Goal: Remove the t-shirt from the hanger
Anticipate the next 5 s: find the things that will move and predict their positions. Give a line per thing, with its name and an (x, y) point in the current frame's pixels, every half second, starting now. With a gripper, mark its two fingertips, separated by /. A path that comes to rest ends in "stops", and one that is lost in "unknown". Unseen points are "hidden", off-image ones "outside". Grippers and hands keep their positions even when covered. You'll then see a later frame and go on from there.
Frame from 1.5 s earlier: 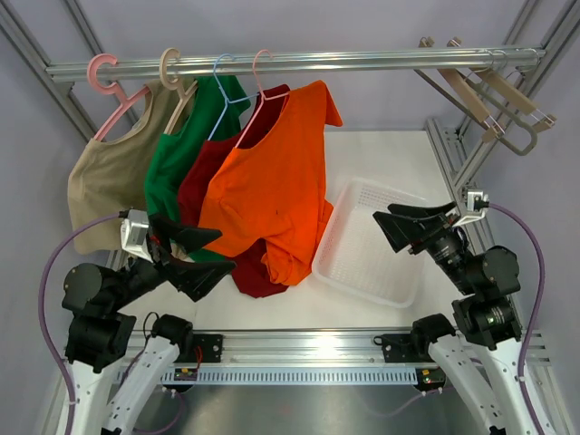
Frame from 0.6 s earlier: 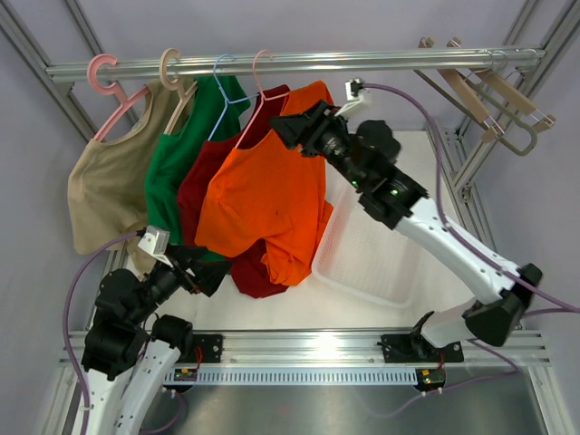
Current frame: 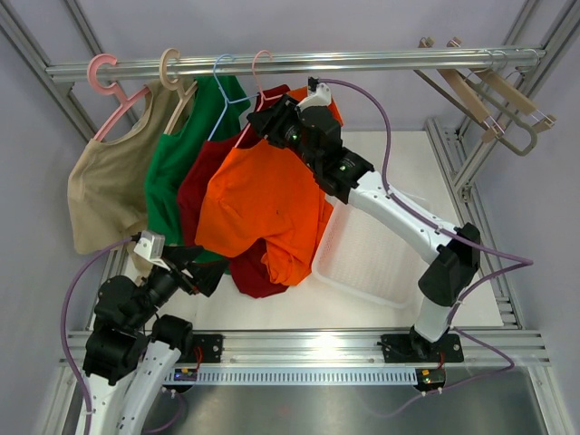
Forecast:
orange t-shirt: (274, 189) (274, 189) (274, 189) (274, 189) (274, 189) (274, 188) (270, 184) (264, 204) (272, 189) (271, 180) (264, 175)
thin pink wire hanger: (263, 122) (263, 122) (263, 122) (263, 122) (263, 122) (266, 122) (257, 117) (248, 141) (253, 134) (241, 134) (219, 140)
robot's left gripper: (203, 246)/(229, 258) (204, 246)/(229, 258) (203, 211)/(229, 224) (228, 132)/(251, 138) (246, 110)/(270, 117) (267, 116)/(267, 117) (259, 100)/(260, 101) (244, 139)/(244, 139) (255, 127)/(256, 127) (246, 116)/(247, 116) (224, 120)/(225, 120)
robot's right gripper: (250, 116)/(262, 121) (247, 116)/(255, 120) (249, 125)/(263, 130) (315, 157)/(326, 156) (325, 193)/(335, 188) (321, 198)/(330, 194) (311, 204)/(324, 198) (244, 272)/(266, 246) (214, 272)/(242, 241) (227, 284)/(227, 284) (261, 286)/(261, 286)

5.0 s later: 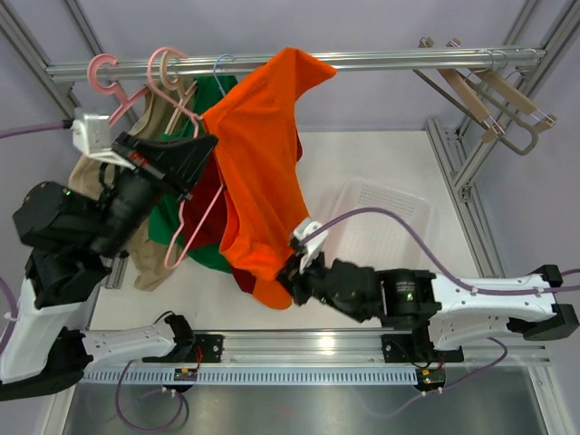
orange t-shirt: (263, 174) (265, 195) (267, 217) (300, 185) (353, 137) (380, 178) (374, 244) stops
thin pink wire hanger: (215, 148) (212, 185) (210, 223) (197, 228) (180, 220) (192, 218) (246, 203) (303, 160) (337, 114) (345, 109) (348, 118)
robot's left gripper: (213, 134)/(214, 134) (208, 207)/(208, 207) (217, 231)/(217, 231) (202, 230)/(202, 230) (173, 223)/(173, 224) (194, 219)/(194, 219) (258, 194)/(258, 194) (314, 153)/(315, 153) (354, 105)/(355, 105) (353, 99)/(353, 100) (356, 111)/(356, 111)
robot's right gripper: (272, 269)/(272, 269) (303, 185)/(303, 185) (267, 206)/(287, 182) (290, 195)/(290, 195) (402, 40)/(402, 40) (370, 144)/(371, 144) (381, 229)/(405, 233) (416, 221)/(418, 221) (384, 240)/(384, 240) (380, 240)/(380, 240) (379, 240)/(379, 240)

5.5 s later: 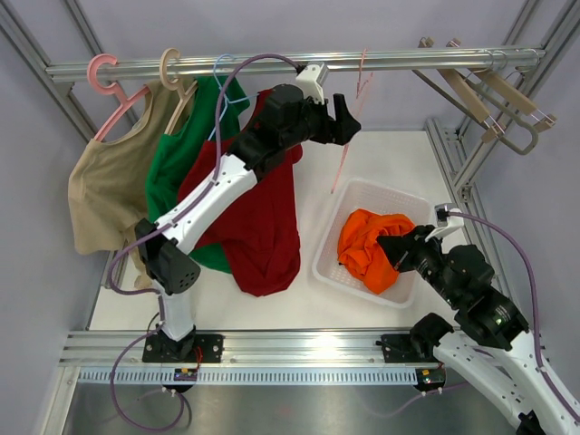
dark red t-shirt: (246, 194) (246, 194) (246, 194) (246, 194) (247, 193) (247, 199) (250, 213) (246, 219) (256, 211) (261, 220) (265, 234)
blue wire hanger: (230, 124) (230, 124) (230, 124) (230, 123) (229, 119) (229, 132) (228, 167) (223, 172) (212, 170) (196, 212) (197, 234)
robot's left gripper: (333, 120)/(358, 125) (229, 111)/(258, 116) (217, 129)/(234, 131) (222, 128)/(228, 128) (225, 126)/(225, 126) (224, 130)/(225, 130) (224, 173)/(225, 173) (220, 169)/(220, 169) (212, 154)/(212, 154) (173, 226)/(173, 227) (188, 253)/(188, 253)
robot's right gripper: (379, 237)/(380, 237) (373, 232)/(375, 232) (362, 235)/(365, 234) (339, 246)/(342, 245) (304, 264)/(307, 262) (276, 270)/(295, 256) (213, 298)/(239, 271) (213, 289)/(213, 289) (234, 338)/(234, 338) (288, 244)/(288, 244) (289, 212)/(321, 186)

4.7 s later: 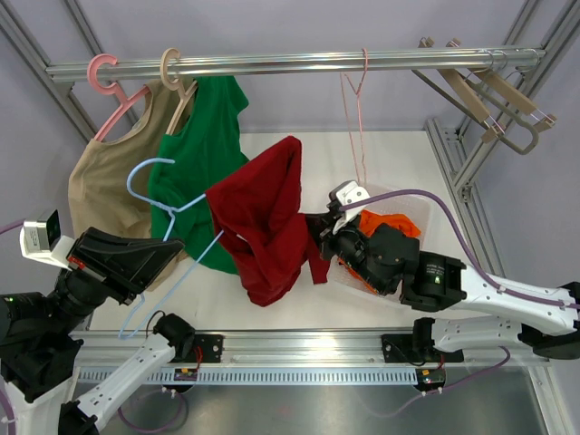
dark red t-shirt: (265, 226) (265, 240) (266, 255) (338, 226) (414, 194) (403, 166) (386, 169) (382, 202) (380, 227) (377, 251) (377, 255)
blue wire hanger: (195, 227) (198, 238) (201, 248) (183, 233) (168, 217) (178, 211) (186, 208) (195, 203) (210, 195) (224, 187) (253, 165)
robot's left gripper: (181, 238)/(181, 238) (194, 260)/(194, 261) (188, 253)/(188, 253) (138, 241)/(139, 242) (152, 227)/(152, 228) (165, 219)/(166, 220) (176, 215)/(176, 215) (182, 206)/(183, 207) (195, 185)/(195, 185) (217, 189)/(218, 189) (250, 164)/(251, 164)
robot's right gripper: (304, 215)/(304, 215) (282, 204)/(310, 178) (286, 229)/(288, 226) (346, 186)/(347, 185) (448, 89)/(449, 88) (417, 52)/(418, 52) (442, 87)/(444, 86) (459, 128)/(460, 128) (469, 129)/(470, 129) (373, 227)/(374, 227) (370, 230)/(398, 238)

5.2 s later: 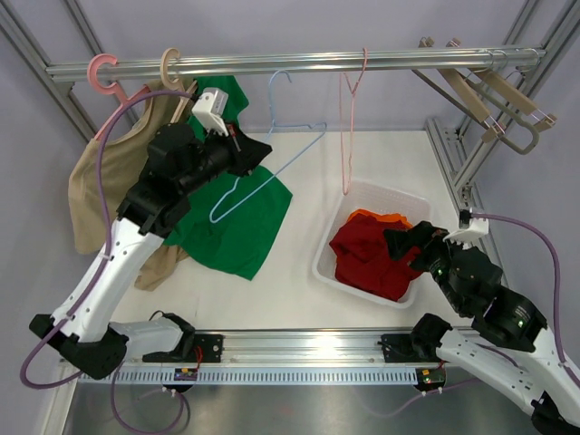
blue wire hanger: (270, 152) (286, 138) (302, 125) (310, 116) stops
green t-shirt: (212, 186) (212, 186) (212, 186) (212, 186) (212, 186) (212, 186) (217, 188) (224, 191) (222, 195) (221, 199) (219, 202)
beige plastic hanger: (183, 116) (183, 116) (183, 116) (183, 116) (183, 116) (183, 116) (187, 116) (191, 118) (182, 137) (173, 156) (165, 175)
robot's left gripper: (270, 147)/(270, 147) (306, 111)/(306, 111) (306, 120)/(307, 121) (276, 125)/(298, 130) (172, 108)/(199, 107) (166, 111)/(186, 109) (184, 110)/(187, 110) (196, 108)/(197, 108) (194, 148)/(195, 148) (181, 169)/(182, 168) (175, 166)/(176, 166)
robot's right gripper: (386, 230)/(415, 236) (377, 243)/(406, 242) (375, 241)/(403, 240) (378, 231)/(406, 228) (362, 226)/(386, 217) (355, 229)/(378, 217) (353, 230)/(375, 216) (332, 231)/(353, 215) (285, 255)/(306, 232) (183, 305)/(210, 273) (185, 335)/(185, 335)

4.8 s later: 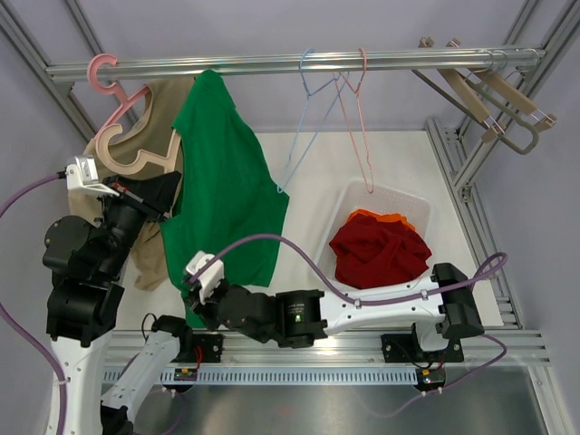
green t-shirt: (220, 201) (216, 204) (212, 206) (214, 215) (214, 212) (336, 186) (374, 199) (370, 226) (364, 247) stops
beige plastic hanger: (168, 166) (159, 195) (150, 224) (153, 241) (139, 245) (154, 245) (165, 244) (171, 238) (179, 223) (200, 186) (231, 134)
robot's left gripper: (177, 171)/(178, 171) (156, 163)/(157, 163) (138, 232)/(139, 233) (153, 255)/(154, 257) (143, 252)/(143, 253) (155, 250)/(156, 251) (159, 247)/(160, 248) (162, 245)/(163, 246) (173, 220)/(174, 220) (198, 177)/(200, 177) (233, 124)/(234, 125)
robot's right gripper: (187, 298)/(187, 298) (219, 348)/(219, 348) (246, 233)/(246, 233) (223, 200)/(253, 170) (246, 203)/(246, 203) (372, 141)/(372, 141) (415, 116)/(415, 116) (393, 204)/(393, 204) (373, 251)/(373, 251) (391, 232)/(416, 245) (398, 235)/(426, 241)

